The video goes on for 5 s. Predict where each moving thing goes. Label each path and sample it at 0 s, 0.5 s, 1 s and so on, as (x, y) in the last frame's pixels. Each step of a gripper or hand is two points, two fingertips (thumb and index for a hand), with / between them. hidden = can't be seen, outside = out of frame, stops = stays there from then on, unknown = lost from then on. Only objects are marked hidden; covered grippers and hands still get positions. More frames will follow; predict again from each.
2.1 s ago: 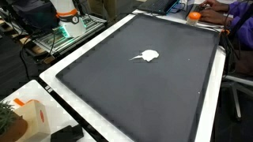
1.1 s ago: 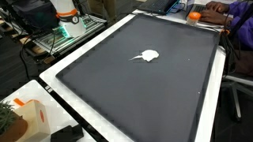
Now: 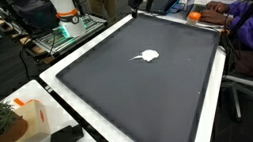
hand on the right: (209, 9)/(206, 6) (209, 9)/(206, 6) (209, 9)/(206, 6) (206, 8)/(200, 6) (207, 9)/(202, 6) (208, 9)/(204, 6) outside outside outside outside outside
gripper: (135, 18)/(147, 12) (138, 22)/(149, 16) (150, 28)/(160, 21) (158, 30)/(167, 23) (161, 31)/(172, 23) (160, 41)/(171, 35) (154, 49)/(167, 41) (152, 53)/(166, 46) (150, 54)/(165, 48) (153, 54)/(167, 48) (154, 53)/(168, 47)

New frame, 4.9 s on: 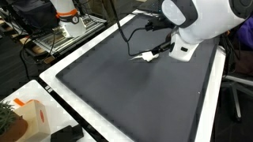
gripper: (154, 54)/(168, 47) (155, 52)/(169, 45) (156, 50)/(167, 43) (157, 52)/(166, 44) (158, 52)/(167, 44) (156, 47)/(167, 39) (146, 40)/(158, 33) (148, 45)/(161, 38) (145, 45)/(159, 36) (138, 40)/(151, 30) (145, 44)/(159, 34)

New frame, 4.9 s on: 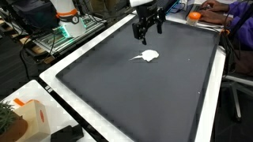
gripper: (145, 44)/(159, 34) (145, 44)/(159, 33) (146, 43)/(159, 32) (153, 37)/(166, 26) (143, 45)/(156, 35) (140, 43)/(152, 33) (141, 39)/(152, 30) (145, 40)/(155, 30) (150, 37)/(160, 27) (150, 39)/(159, 29) (144, 42)/(153, 32)

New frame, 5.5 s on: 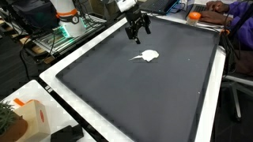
hand on the right: (209, 9)/(206, 6) (207, 9)/(203, 6) (206, 9)/(200, 6) (206, 8)/(200, 6) (206, 8)/(201, 7) (206, 8)/(201, 7) (206, 8)/(200, 6) (206, 8)/(200, 7) (207, 9)/(203, 7) stops
gripper: (140, 43)/(149, 34) (136, 36)/(145, 28) (145, 27)/(154, 18) (145, 34)/(156, 26) (139, 44)/(151, 39) (138, 51)/(150, 46) (140, 54)/(150, 51) (141, 56)/(151, 53) (145, 57)/(150, 55) (145, 57)/(148, 56) (148, 47)/(159, 42)

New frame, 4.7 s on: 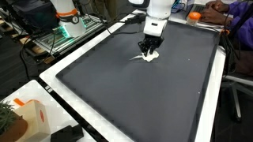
gripper: (145, 56)/(151, 54) (147, 40)/(160, 34) (139, 31)/(151, 25) (139, 29)/(151, 24) (142, 28)/(154, 23) (148, 38)/(159, 33) (149, 37)/(160, 32) (151, 42)/(162, 37) (149, 50)/(159, 43) (146, 47)/(156, 41) (149, 48)/(158, 41)

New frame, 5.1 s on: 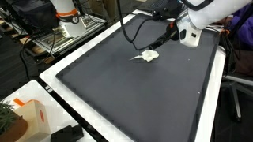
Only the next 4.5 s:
gripper: (149, 49)/(159, 41) (153, 51)/(163, 44) (155, 53)/(165, 45) (156, 54)/(166, 46) (156, 56)/(165, 48) (156, 57)/(165, 49) (157, 55)/(166, 47) (162, 52)/(172, 44) (154, 44)/(166, 36) (151, 41)/(163, 33)

